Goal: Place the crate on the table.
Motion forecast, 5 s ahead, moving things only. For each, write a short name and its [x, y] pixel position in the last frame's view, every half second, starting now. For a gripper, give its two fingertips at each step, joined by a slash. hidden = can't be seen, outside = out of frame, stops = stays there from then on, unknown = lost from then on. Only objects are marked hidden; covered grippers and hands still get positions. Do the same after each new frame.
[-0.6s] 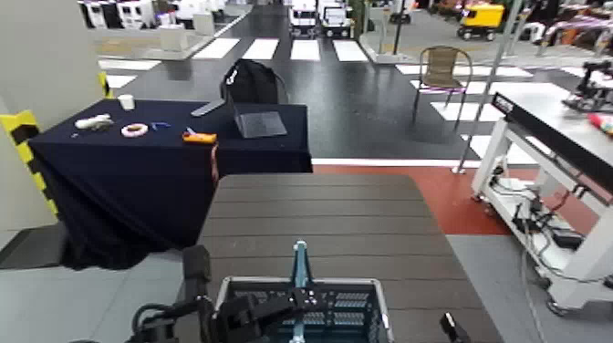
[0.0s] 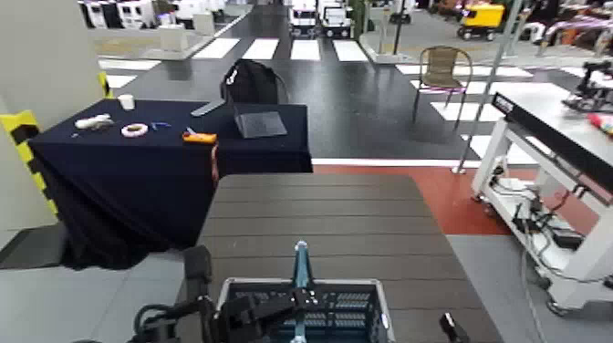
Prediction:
blue plastic crate with handle: [303, 332] [304, 310] [305, 288] [308, 267] [318, 254] [317, 260] [317, 265] [318, 267] stops
left gripper: [324, 296]/[327, 303] [321, 269]/[324, 276] [318, 243]/[320, 249] [318, 219]/[320, 224] [329, 205]/[332, 210] [329, 208]/[332, 212] [331, 210]/[335, 215] [329, 209]/[332, 213] [322, 207]/[326, 212] [289, 208]/[304, 212] [237, 211]/[270, 215]

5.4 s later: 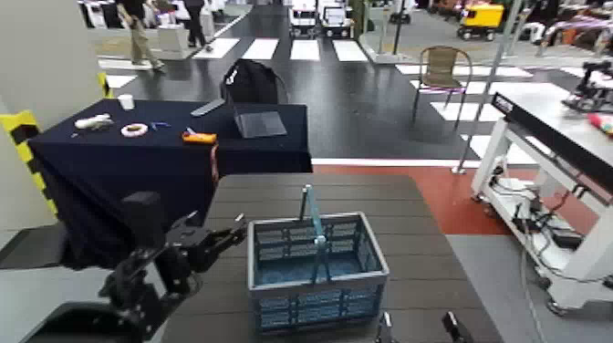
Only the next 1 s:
left gripper: [195, 214]/[243, 217] [170, 255]/[225, 255] [146, 290]/[209, 289]

